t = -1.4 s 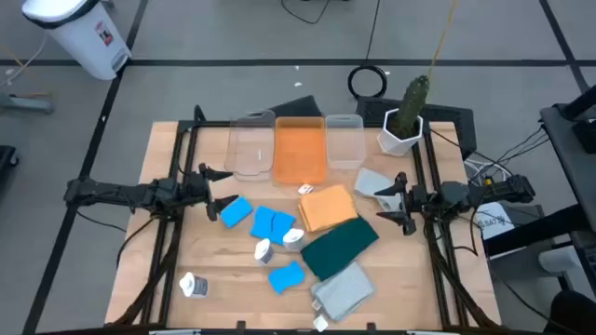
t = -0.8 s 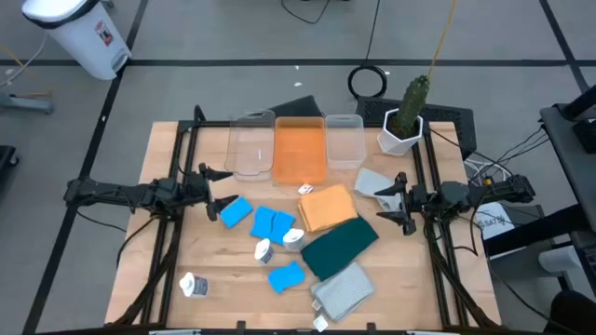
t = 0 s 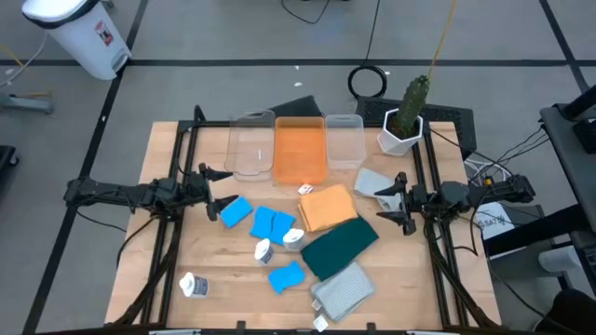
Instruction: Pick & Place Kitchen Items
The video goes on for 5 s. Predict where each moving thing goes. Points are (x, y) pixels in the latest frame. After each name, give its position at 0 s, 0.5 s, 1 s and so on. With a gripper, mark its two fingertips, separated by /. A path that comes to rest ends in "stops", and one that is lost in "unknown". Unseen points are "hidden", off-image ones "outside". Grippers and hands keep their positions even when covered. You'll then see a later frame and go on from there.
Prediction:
robot's right gripper: (380, 208)/(378, 191) (380, 208)/(378, 191) (380, 208)/(378, 191) (380, 208)/(378, 191) (380, 208)/(378, 191) (380, 208)/(378, 191) (380, 208)/(378, 191) (381, 205)/(377, 194) (381, 196)/(378, 188) (380, 182)/(383, 171) (371, 187)/(381, 171)

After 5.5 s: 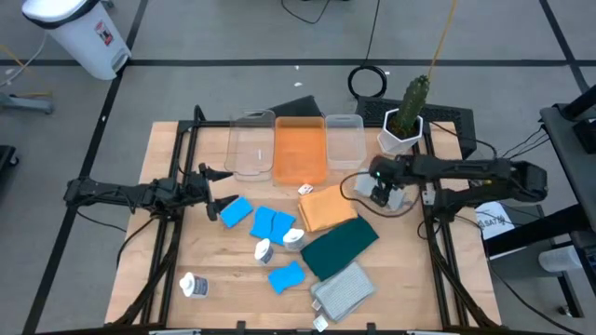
light grey folded cloth: (379, 189) (380, 188) (381, 187) (382, 184) (372, 173) (349, 150) (342, 139) (345, 137) (348, 137) (348, 140) (347, 143)
robot's right gripper: (374, 187)/(384, 174) (373, 190)/(382, 177) (377, 184)/(378, 182) (378, 176)/(379, 176) (368, 170)/(368, 170) (347, 149)/(347, 149) (345, 127)/(346, 126) (345, 131)/(346, 131) (346, 135)/(347, 135) (350, 131)/(351, 131) (349, 137)/(350, 137)

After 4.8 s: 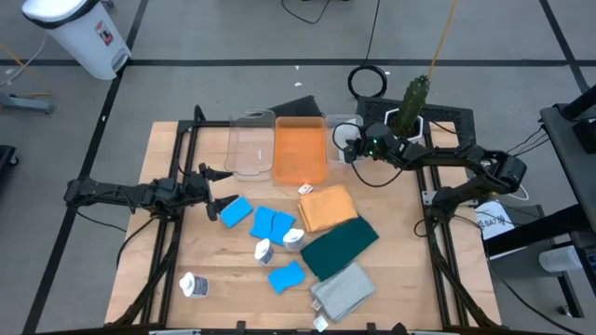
robot's right gripper: (349, 137)/(350, 137) (347, 135)/(351, 132) (342, 130)/(351, 123) (329, 156)/(335, 146) (351, 194)/(357, 185) (354, 200)/(361, 193) (350, 203)/(355, 199) (346, 202)/(350, 198) (340, 203)/(344, 200) (342, 203)/(343, 201) (341, 197)/(341, 197)

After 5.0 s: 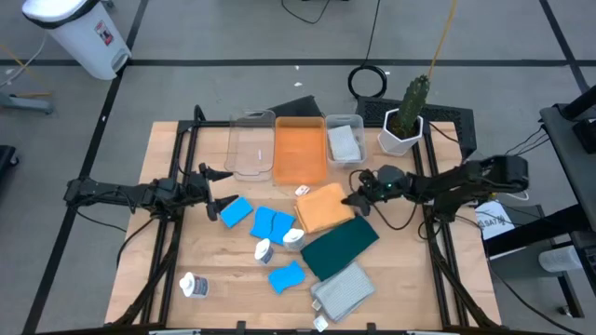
orange folded cloth: (324, 207) (331, 194) (336, 175) (341, 146) (345, 124) (343, 116) (343, 120) (342, 124) (343, 128) (343, 135) (344, 141)
robot's right gripper: (341, 197)/(341, 197) (345, 187)/(345, 187) (351, 170)/(351, 169) (360, 134)/(360, 134) (359, 115)/(359, 115) (355, 104)/(355, 104) (352, 105)/(352, 105) (351, 107)/(351, 107) (353, 117)/(353, 117) (352, 132)/(352, 132) (350, 152)/(350, 152)

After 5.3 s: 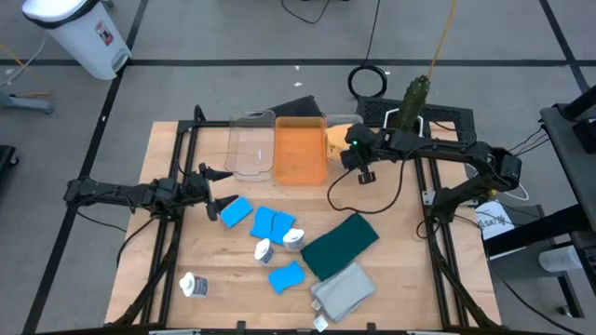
robot's right gripper: (349, 155)/(349, 154) (351, 150)/(351, 150) (349, 154)/(349, 152) (346, 152)/(347, 142) (351, 146)/(351, 145) (346, 158)/(346, 158) (347, 149)/(347, 149) (342, 122)/(342, 122) (345, 141)/(345, 141) (346, 138)/(346, 138) (353, 127)/(353, 127)

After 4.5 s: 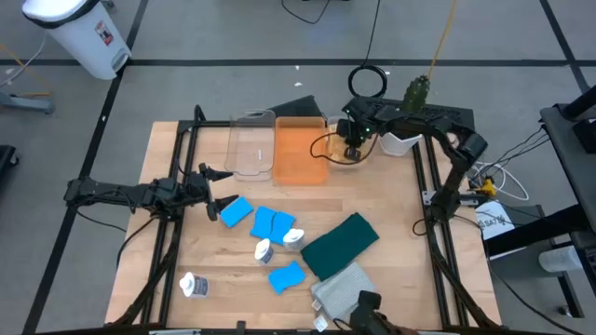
robot's right gripper: (345, 140)/(345, 140) (353, 126)/(353, 126) (353, 147)/(353, 147) (354, 139)/(354, 139) (363, 161)/(364, 160) (369, 213)/(374, 203) (368, 233)/(373, 226) (367, 238)/(372, 231) (367, 235)/(371, 228) stops

